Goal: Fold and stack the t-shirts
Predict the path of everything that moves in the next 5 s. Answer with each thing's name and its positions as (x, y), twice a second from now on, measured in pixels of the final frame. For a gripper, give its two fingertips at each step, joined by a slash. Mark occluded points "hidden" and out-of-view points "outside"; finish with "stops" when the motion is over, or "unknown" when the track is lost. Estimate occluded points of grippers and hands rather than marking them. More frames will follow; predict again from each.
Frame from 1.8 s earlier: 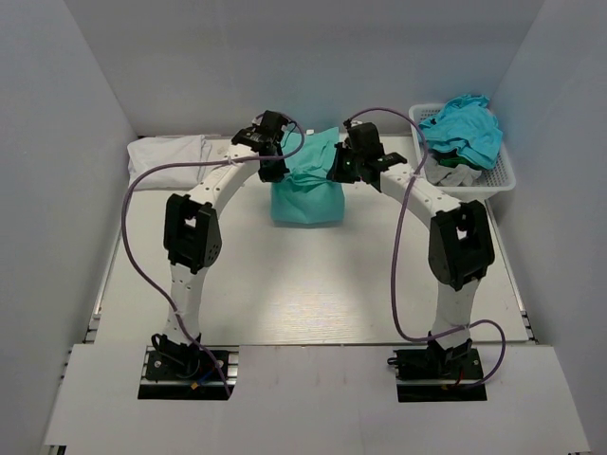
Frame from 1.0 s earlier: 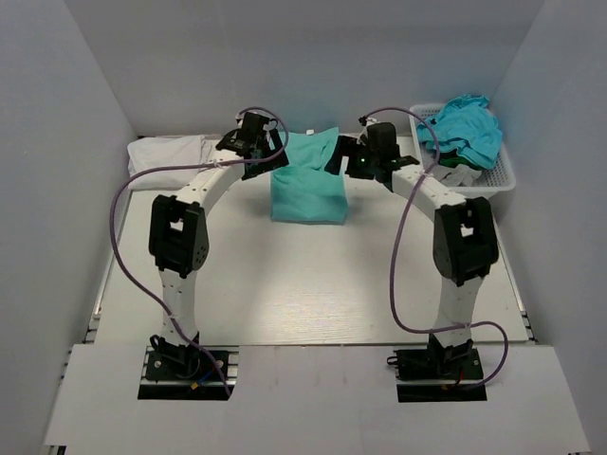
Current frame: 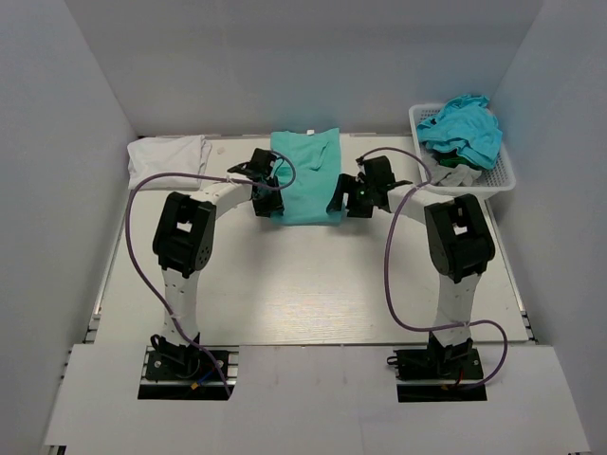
teal t-shirt: (307, 177) (306, 197) (310, 219) (315, 227) (319, 231) stops
robot's left gripper: (272, 216)/(283, 214) (284, 221)/(284, 221) (277, 253)/(278, 253) (278, 242)/(282, 241) (286, 209)/(288, 208) (282, 196)/(283, 196) (263, 219)/(288, 215) (271, 216)/(290, 221) (280, 225)/(292, 229) (279, 226)/(290, 229) (287, 228)/(292, 229)
robot's right gripper: (328, 210)/(347, 215) (332, 226)/(332, 226) (342, 250)/(342, 250) (344, 246)/(344, 246) (348, 230)/(348, 230) (347, 213)/(347, 213) stops

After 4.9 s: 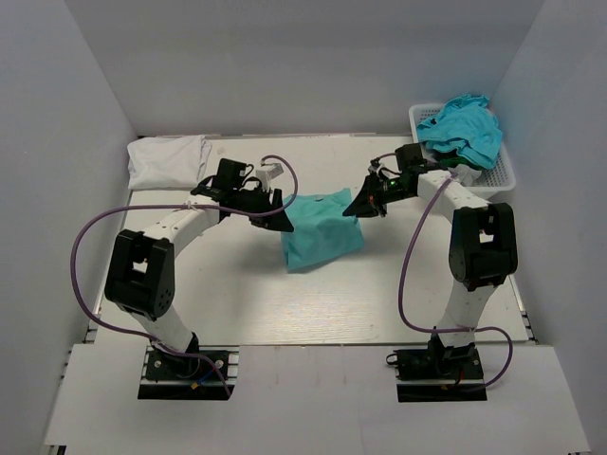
teal t-shirt: (322, 229) (319, 225) (316, 214) (317, 208) stops
robot's left gripper: (285, 226)/(294, 229) (287, 223)/(287, 223) (283, 200)/(283, 200) (288, 178)/(288, 178) (282, 176)/(282, 176) (260, 178)/(285, 170) (262, 181)/(282, 175) (279, 186)/(279, 186) (279, 180)/(279, 180) (288, 168)/(288, 168) (287, 180)/(292, 179)
robot's right gripper: (343, 215)/(343, 215) (343, 214)/(343, 214) (341, 200)/(341, 200) (342, 182)/(342, 182) (334, 165)/(337, 178) (337, 145)/(352, 157) (326, 166)/(347, 166) (327, 169)/(332, 169) (332, 174)/(332, 174) (341, 175)/(341, 175) (345, 185)/(346, 185)

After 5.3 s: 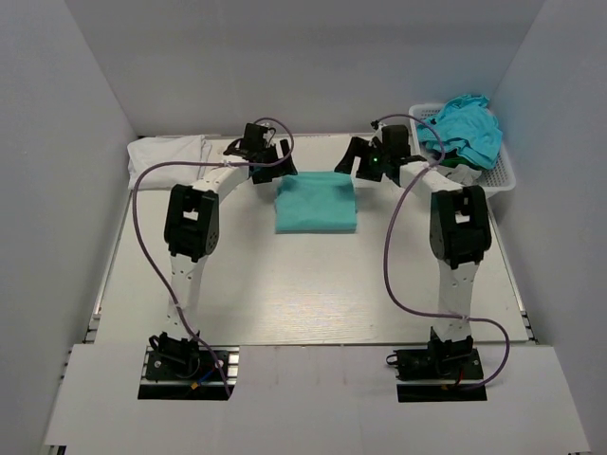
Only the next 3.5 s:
teal t-shirt: (316, 202) (317, 202) (309, 198) (258, 172) (201, 142) (185, 154) (173, 157) (164, 161)
robot's left gripper: (273, 180)/(297, 173) (279, 203)/(301, 200) (287, 198)/(287, 198) (231, 150)/(231, 150) (178, 124)/(178, 124) (154, 136)/(154, 136) (118, 136)/(148, 138) (186, 145)/(217, 139)
robot's right gripper: (336, 169)/(356, 175) (343, 176)/(363, 181) (350, 191)/(372, 195) (374, 193)/(400, 198) (387, 177)/(416, 182) (391, 171)/(421, 177) (388, 165)/(418, 171) (378, 196)/(405, 200)

